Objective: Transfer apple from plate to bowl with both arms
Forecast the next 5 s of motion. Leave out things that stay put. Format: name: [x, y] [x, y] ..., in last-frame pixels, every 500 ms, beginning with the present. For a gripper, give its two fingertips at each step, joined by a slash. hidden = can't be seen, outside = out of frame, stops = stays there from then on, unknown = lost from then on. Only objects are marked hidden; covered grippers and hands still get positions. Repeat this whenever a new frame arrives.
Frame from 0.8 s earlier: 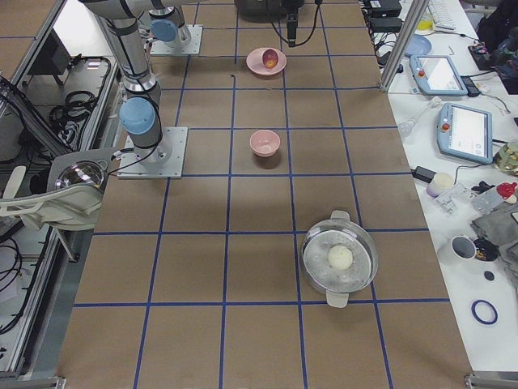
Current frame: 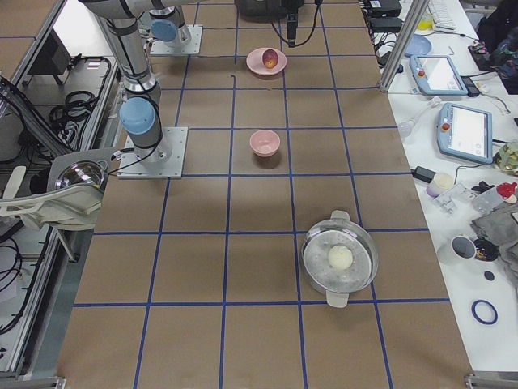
left gripper: [291, 47]/[291, 41] [291, 47]/[291, 41] [291, 47]/[291, 42] [291, 48]/[291, 43] [290, 59]/[290, 53] [290, 75]/[290, 69] [288, 95]/[288, 88] [274, 136]/[275, 128] [267, 158]/[268, 150] stops
right gripper: outside outside outside outside outside outside outside outside [277, 54]/[276, 46] [276, 60]/[275, 52] [275, 66]/[274, 57]

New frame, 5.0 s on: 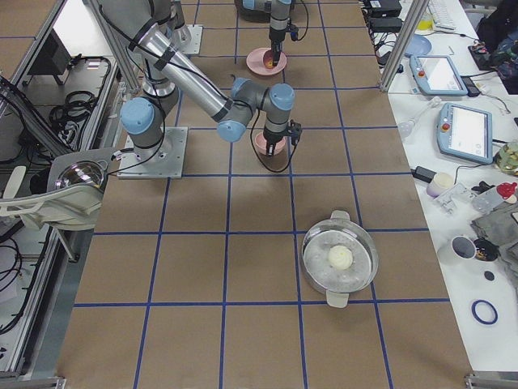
red-yellow apple: [270, 58] hidden hidden hidden hidden [272, 78] [268, 91] [268, 97] stops
small pink bowl: [270, 143] [270, 115] [269, 97] stops
left gripper: [270, 156]/[270, 152] [269, 127]/[269, 123] [268, 109]/[269, 104] [270, 112]/[271, 104] [272, 78]/[272, 71] [274, 51]/[274, 45] stops
right gripper: [275, 66]/[274, 58] [279, 52]/[278, 44] [281, 42]/[280, 35] [280, 42]/[279, 35] [279, 63]/[278, 55] [277, 82]/[276, 75] [274, 95]/[271, 88] [273, 99]/[270, 91] [274, 97]/[270, 88] outside outside

